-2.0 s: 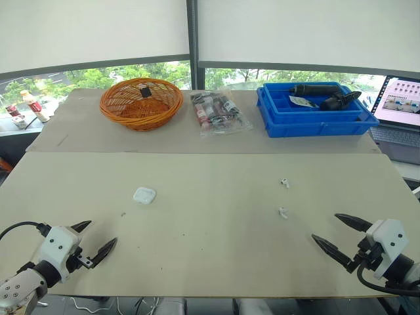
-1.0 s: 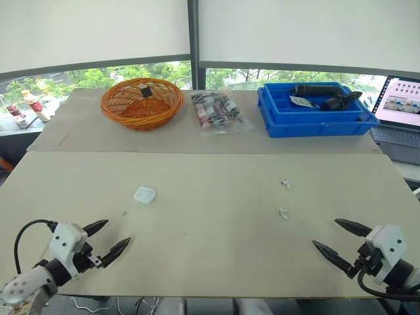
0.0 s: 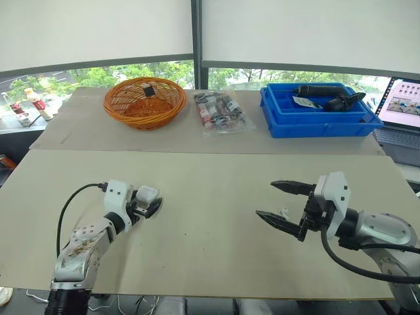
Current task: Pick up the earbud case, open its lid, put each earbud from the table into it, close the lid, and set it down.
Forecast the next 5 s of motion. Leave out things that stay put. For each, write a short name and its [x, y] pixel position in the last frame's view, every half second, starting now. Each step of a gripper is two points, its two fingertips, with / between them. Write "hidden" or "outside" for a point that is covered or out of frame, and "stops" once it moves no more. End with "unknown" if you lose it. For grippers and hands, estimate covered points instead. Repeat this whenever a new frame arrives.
white earbud case: [147, 195] [175, 204] [210, 212] [229, 208] [231, 208] [235, 210] [240, 223] [238, 225] stops
left gripper: [138, 191]/[161, 198] [170, 196]/[187, 210] [210, 199]/[220, 222] [233, 193]/[232, 226] [236, 194]/[234, 225] [220, 195]/[221, 228] [233, 205]/[233, 238] [239, 211]/[238, 244] [238, 214]/[238, 241] [237, 218]/[237, 237] [229, 218]/[227, 244]
right gripper: [270, 184]/[255, 211] [265, 192]/[250, 218] [254, 203]/[240, 225] [236, 211]/[221, 224] [231, 210]/[222, 217] [237, 208]/[228, 220] [242, 218]/[236, 233] [240, 219]/[235, 235] stops

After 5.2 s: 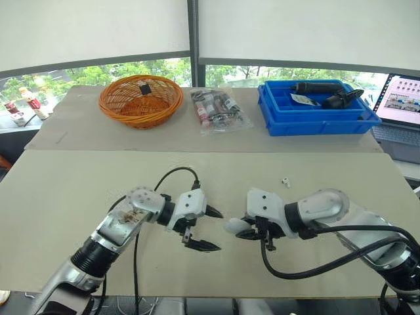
white earbud case: [238, 226] [247, 222] [244, 221] [243, 219] [241, 219] [237, 221] [239, 216] [238, 218] [237, 216] [225, 187] [201, 172]
left gripper: [224, 218]/[221, 249] [223, 207]/[223, 238] [233, 203]/[234, 236] [236, 209]/[237, 229] [236, 214]/[238, 225] [231, 216]/[235, 228] [233, 212]/[236, 224] [230, 214]/[234, 226] [230, 215]/[234, 226] [218, 191]/[224, 198] [196, 177]/[204, 182]
right gripper: [240, 220]/[235, 236] [248, 215]/[245, 231] [246, 214]/[242, 230] [245, 212]/[241, 228] [244, 210]/[242, 228] [244, 206]/[245, 233] [239, 196]/[238, 223] [239, 192]/[238, 219] [243, 187]/[240, 213] [259, 175]/[249, 200] [332, 211]/[310, 224]

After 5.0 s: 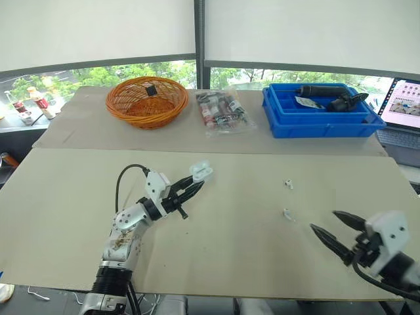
white earbud case: [201, 172] [200, 164] [205, 171] [206, 177] [205, 182] [201, 190] [200, 192] [201, 194] [201, 196] stops
white earbud: [287, 214] [287, 214] [287, 214] [287, 214] [289, 216] [310, 246] [316, 262] [317, 265] [318, 265] [318, 266] [316, 260]
left gripper: [196, 177]/[204, 182] [196, 169]/[203, 174] [199, 175]/[208, 180] [200, 181]/[209, 186] [199, 187]/[208, 192] [195, 194]/[203, 200] [194, 196]/[202, 203] [195, 198]/[203, 204] [195, 200]/[203, 206] stops
right gripper: [332, 211]/[310, 224] [364, 233]/[333, 248] [327, 205]/[299, 221] [300, 204]/[276, 215] [291, 211]/[281, 216] [306, 241]/[304, 250] [310, 258]/[311, 267] [313, 259]/[313, 271] [317, 258]/[314, 272] [320, 257]/[316, 274] [314, 255]/[313, 265]

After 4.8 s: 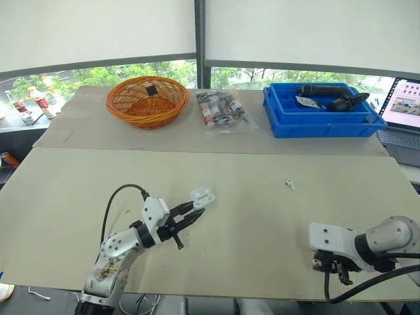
white earbud case: [203, 198] [205, 198] [214, 190] [226, 166] [230, 164] [228, 167] [228, 167] [229, 165] [214, 167] [209, 168] [211, 171]
white earbud: [317, 264] [315, 255] [265, 187] [233, 161] [226, 161] [224, 165] [224, 167] [226, 169] [211, 172] [206, 173] [208, 176]
left gripper: [196, 202]/[205, 209] [198, 202]/[206, 209] [207, 194]/[216, 201] [221, 171]/[230, 177] [224, 169]/[232, 176] [223, 172]/[230, 179] [223, 172]/[230, 180] [223, 170]/[231, 178] [208, 172]/[217, 177] [204, 172]/[213, 178] [206, 175]/[214, 181]
right gripper: [315, 258]/[313, 268] [314, 250]/[312, 260] [265, 184]/[260, 191] [235, 159]/[230, 162] [229, 158]/[221, 162] [227, 162]/[219, 166] [231, 164]/[220, 170] [245, 166]/[225, 178] [324, 211]/[300, 222] [353, 218]/[324, 229] [322, 187]/[295, 196]

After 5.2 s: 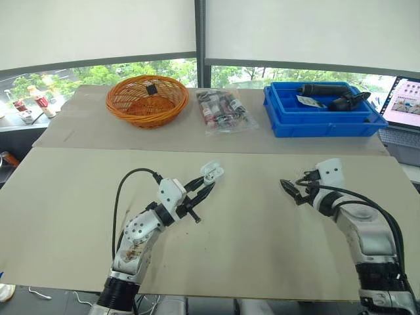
white earbud case: [212, 173] [213, 174] [212, 179] [211, 185] [211, 188] [211, 188] [215, 189] [213, 190] [216, 186] [219, 181] [223, 176]
white earbud: [209, 177] [211, 178] [210, 183] [208, 191] [207, 193] [207, 193] [211, 194] [210, 195] [213, 191] [217, 186] [220, 181]
white earbud: [289, 184] [288, 187] [287, 211] [296, 246] [312, 260] [318, 261] [318, 261] hidden hidden [282, 206] [260, 185]
left gripper: [207, 177]/[215, 182] [208, 178]/[217, 184] [207, 183]/[216, 189] [205, 190]/[214, 196] [204, 192]/[213, 199] [204, 192]/[213, 199] [208, 194]/[217, 200] [207, 194]/[216, 201] [210, 191]/[219, 197] [213, 186]/[222, 192] [217, 181]/[226, 187]
right gripper: [304, 173]/[280, 180] [290, 183]/[279, 184] [287, 207]/[282, 212] [291, 241]/[291, 251] [306, 256]/[308, 265] [302, 240]/[308, 268] [320, 233]/[325, 270] [312, 239]/[317, 271] [297, 223]/[300, 244] [279, 201]/[278, 210] [259, 180]/[256, 187]

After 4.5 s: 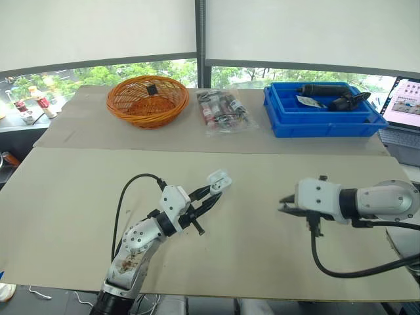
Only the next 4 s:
white earbud case: [219, 181] [223, 176] [227, 170] [228, 170] [228, 171] [226, 170] [233, 184] [240, 198] [247, 211]
white earbud: [217, 186] [220, 181] [224, 176] [224, 175] [224, 177] [222, 175] hidden hidden hidden
white earbud: [282, 206] [260, 185] [238, 163] [233, 163] [233, 168] [232, 170] hidden hidden hidden
left gripper: [213, 186]/[222, 192] [217, 181]/[226, 187] [221, 175]/[230, 182] [222, 175]/[231, 182] [222, 175]/[231, 182] [220, 174]/[228, 180] [227, 186]/[234, 193] [234, 197]/[240, 205] [241, 209]/[246, 217]
right gripper: [279, 201]/[278, 210] [259, 180]/[256, 187] [238, 158]/[233, 164] [234, 157]/[228, 164] [234, 161]/[228, 169] [262, 159]/[244, 179] [264, 179]/[252, 194] [267, 200]/[259, 209] [270, 220]/[267, 224]

